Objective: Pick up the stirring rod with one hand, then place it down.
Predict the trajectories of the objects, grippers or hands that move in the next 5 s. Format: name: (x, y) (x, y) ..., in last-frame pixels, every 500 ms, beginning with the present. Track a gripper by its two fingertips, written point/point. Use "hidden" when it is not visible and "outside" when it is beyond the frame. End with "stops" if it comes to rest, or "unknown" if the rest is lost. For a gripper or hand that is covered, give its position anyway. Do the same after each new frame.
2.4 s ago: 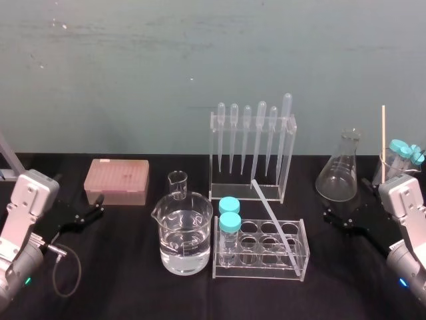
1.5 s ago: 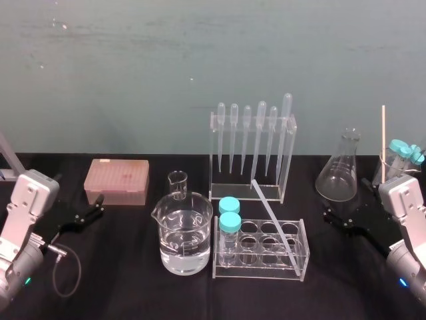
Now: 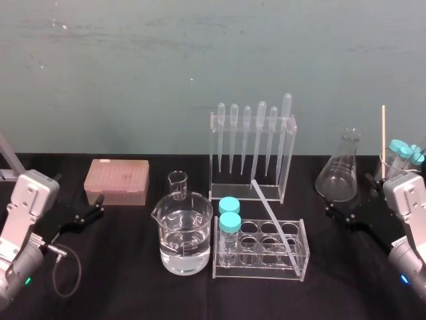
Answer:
translucent white stirring rod: (276, 228) (276, 228) (276, 228) (276, 228) (276, 228) (276, 228) (276, 228) (278, 213) (287, 164) (293, 170) (294, 174)
robot's right gripper: (326, 194)/(363, 176) (316, 176)/(354, 156) (259, 189)/(293, 155) (243, 205)/(269, 178) (241, 210)/(267, 185) (244, 206)/(263, 187) (252, 200)/(259, 193) (259, 185)/(261, 183) (274, 126)/(277, 123) (286, 143)/(288, 141) (284, 144)/(287, 142)

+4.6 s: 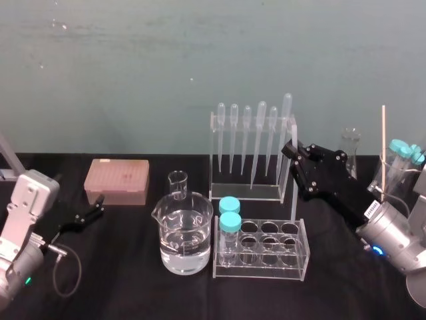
translucent white stirring rod: (294, 174) (294, 174) (294, 174) (294, 174) (294, 174) (294, 174) (294, 174) (294, 174) (293, 176) (291, 191) (286, 201)
robot's right gripper: (285, 143)/(288, 141) (284, 144)/(287, 142) (284, 144)/(286, 141) (284, 144)/(286, 141) (284, 144)/(286, 141) (284, 144)/(286, 141) (284, 144)/(286, 141) (284, 144)/(286, 141) (283, 145)/(286, 142) (278, 162)/(280, 159) (274, 171)/(276, 168)

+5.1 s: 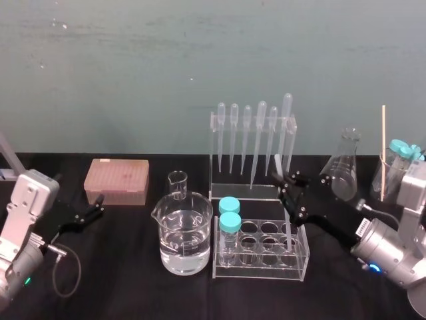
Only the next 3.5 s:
translucent white stirring rod: (285, 203) (279, 219) (278, 224) (277, 228) stops
robot's right gripper: (271, 174)/(273, 171) (260, 191)/(262, 188) (259, 193)/(262, 190) (256, 194)/(263, 186) (249, 200)/(267, 179) (283, 151)/(314, 127) (320, 203)/(352, 195) (321, 197)/(353, 188)

